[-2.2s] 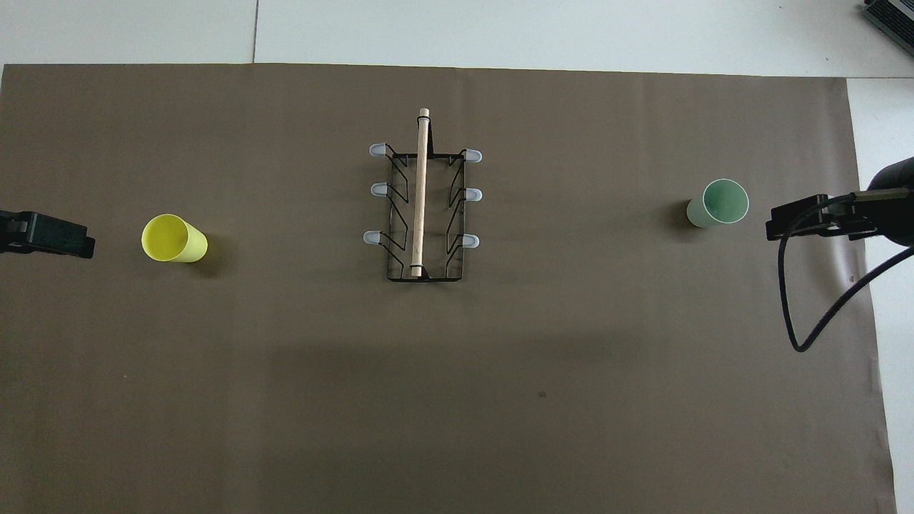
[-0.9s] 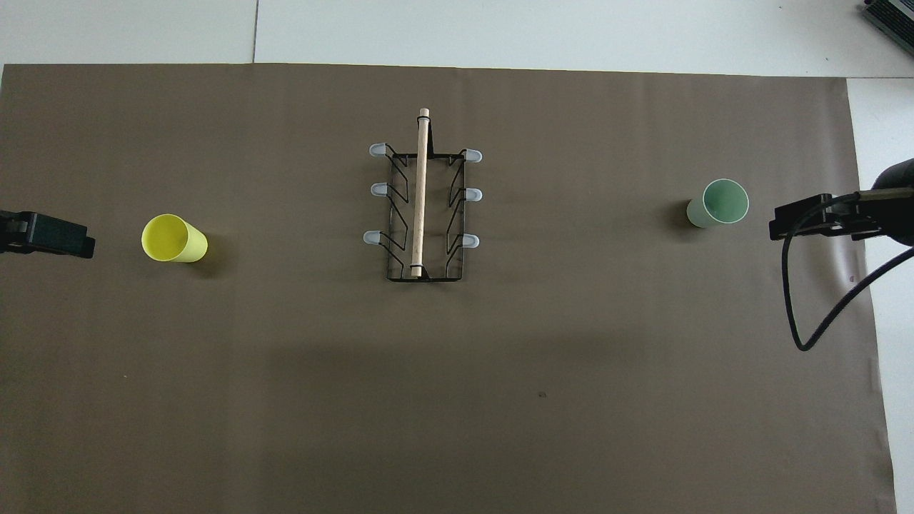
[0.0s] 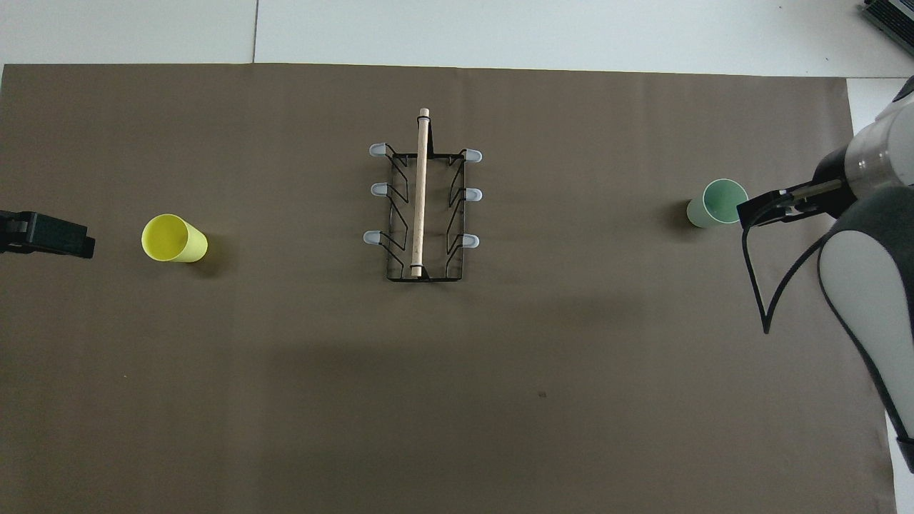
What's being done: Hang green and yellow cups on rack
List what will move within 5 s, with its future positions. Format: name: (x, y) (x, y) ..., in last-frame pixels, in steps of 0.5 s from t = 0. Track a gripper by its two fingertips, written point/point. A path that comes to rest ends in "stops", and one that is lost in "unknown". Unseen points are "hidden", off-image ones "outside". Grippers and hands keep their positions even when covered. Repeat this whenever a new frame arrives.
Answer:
robot's left gripper: (84, 248)/outside (85, 248)/(1, 244) (96, 263)/(15, 264) (54, 212)/outside (21, 226)/outside (45, 242)/(46, 300) (79, 270)/(103, 318) (119, 267)/(150, 307) (135, 251)/(170, 287) (135, 240)/(172, 274) (136, 228)/(173, 263)
robot's right gripper: (816, 204)/(745, 220) (818, 175)/(754, 215) (779, 149)/(735, 201) (757, 139)/(733, 195) (701, 142)/(694, 195) (678, 134)/(676, 186) (680, 136)/(679, 187) (680, 158)/(674, 208) (682, 167)/(681, 216) (703, 179)/(708, 227) (704, 184)/(712, 232)

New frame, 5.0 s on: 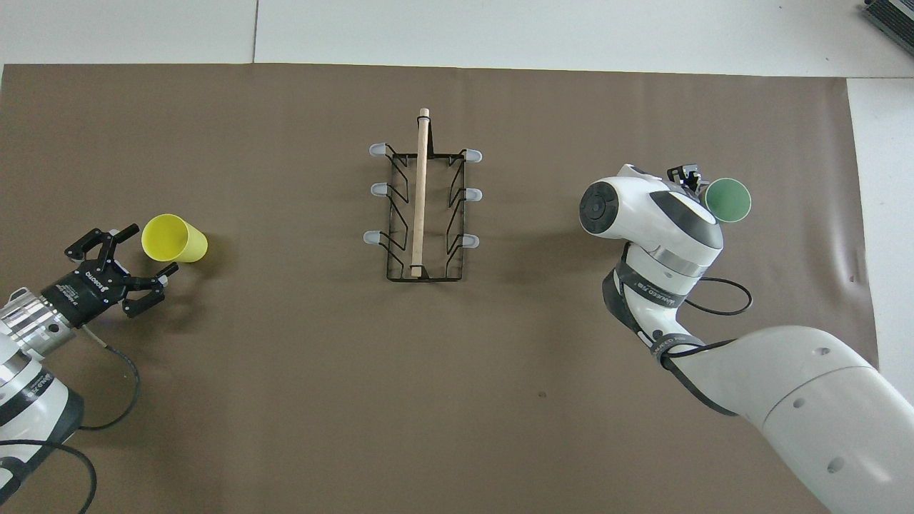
yellow cup: (174, 238) (174, 238) (174, 238) (176, 235) (177, 234) (178, 235) (174, 232) (149, 217) (111, 202) (106, 192) (108, 179)
pale green cup: (721, 203) (732, 204) (737, 208) (735, 191) (695, 183) (637, 171) (588, 138) (524, 115) (466, 140) (458, 164) (453, 202)
robot's left gripper: (135, 229)/(173, 263) (126, 233)/(163, 269) (136, 231)/(172, 268) (153, 225)/(189, 259) (165, 221)/(201, 254) (174, 219)/(209, 251) (176, 216)/(203, 240) (156, 198)/(179, 229) (112, 177)/(129, 213) (89, 156)/(103, 194) (107, 149)/(120, 188)
robot's right gripper: (704, 184)/(712, 231) (717, 188)/(727, 235) (724, 191)/(731, 223) (733, 168)/(737, 203) (689, 174)/(680, 210) (628, 157)/(607, 191) (591, 109)/(560, 138) (520, 83)/(483, 102) (476, 114)/(437, 127) (467, 143)/(429, 152) (472, 178)/(436, 189)

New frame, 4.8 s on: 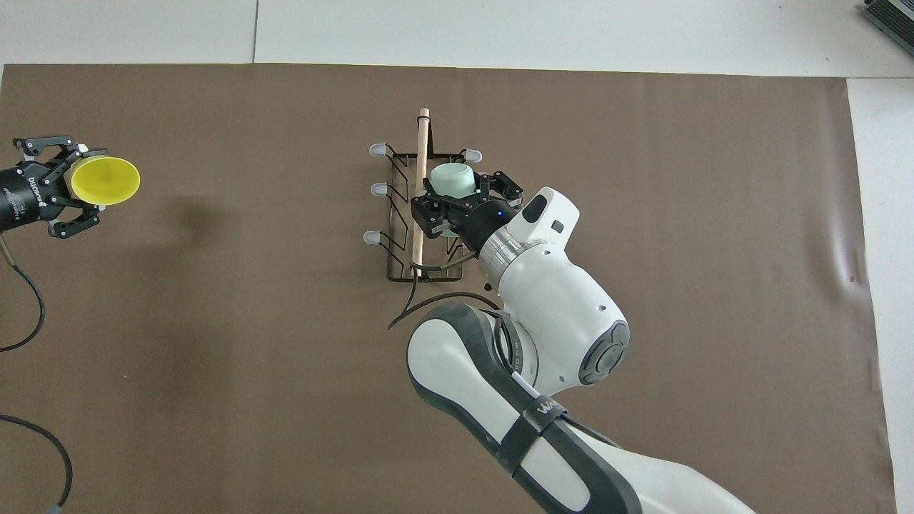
yellow cup: (103, 180) (117, 176) (127, 176) (132, 174) (133, 173) (131, 173) (129, 162) (146, 159) hidden (200, 168) (256, 187)
pale green cup: (451, 193) (455, 222) (465, 227) (470, 232) (472, 235) (465, 242) (462, 244) (461, 244) (461, 244) (461, 244) hidden
robot's left gripper: (101, 151)/(114, 190) (115, 149)/(127, 187) (124, 149)/(136, 187) (127, 147)/(139, 185) (129, 148)/(140, 186) (129, 147)/(133, 186) (128, 134)/(121, 172) (140, 130)/(120, 168) (173, 144)/(150, 183) (217, 164)/(195, 206) (261, 169)/(243, 211)
robot's right gripper: (463, 171)/(426, 182) (466, 200)/(430, 210) (476, 203)/(441, 214) (483, 207)/(448, 218) (482, 211)/(449, 220) (492, 210)/(440, 224) (493, 177)/(439, 197) (592, 118)/(548, 161) (654, 122)/(628, 182) (704, 170)/(674, 228) (755, 234)/(701, 265)

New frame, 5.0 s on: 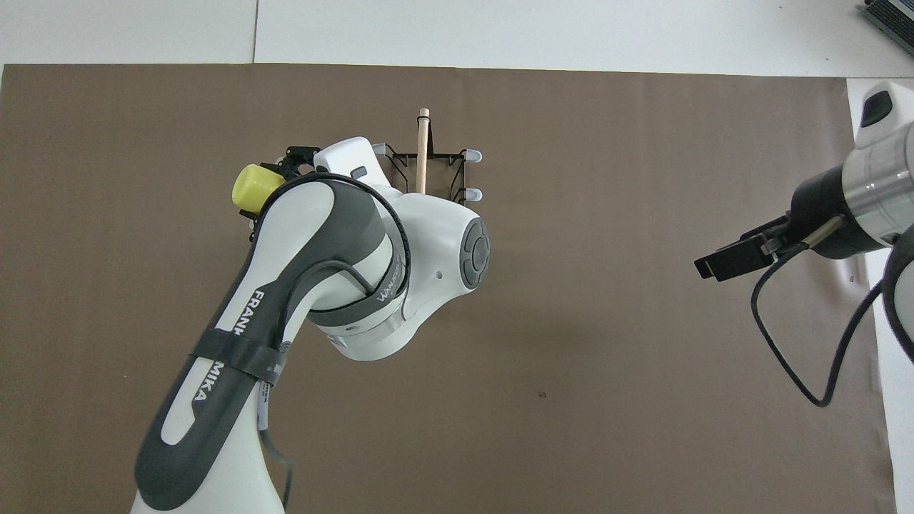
yellow cup: (261, 188) (304, 208) (329, 224) (333, 229) (341, 231) (354, 237) (359, 239) (375, 242) hidden hidden hidden
robot's left gripper: (264, 170)/(246, 211) (302, 187)/(284, 227) (330, 202)/(310, 241) (334, 208)/(315, 246) (343, 209)/(323, 247) (357, 215)/(336, 252) (361, 217)/(341, 253) (374, 214)/(345, 266) (367, 192)/(337, 244) (302, 136)/(270, 191) (224, 105)/(187, 157)
robot's right gripper: (758, 238)/(702, 267) (792, 248)/(727, 275) (838, 232)/(768, 250) (865, 223)/(790, 230) stops

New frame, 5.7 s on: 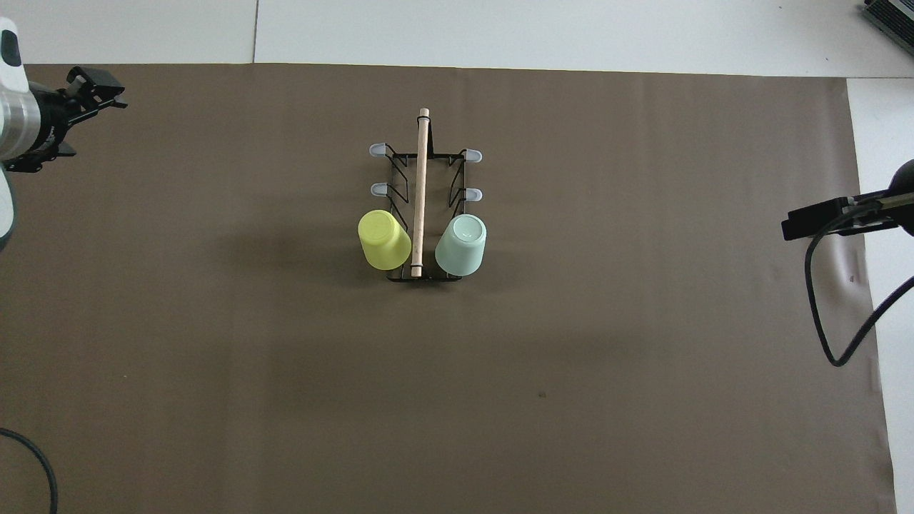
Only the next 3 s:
robot's left gripper: (116, 101)/(69, 146) (107, 150)/(40, 176) (123, 226)/(44, 230) (125, 237)/(47, 239) (104, 260)/(20, 262) (103, 252)/(19, 253) (103, 251)/(20, 252)

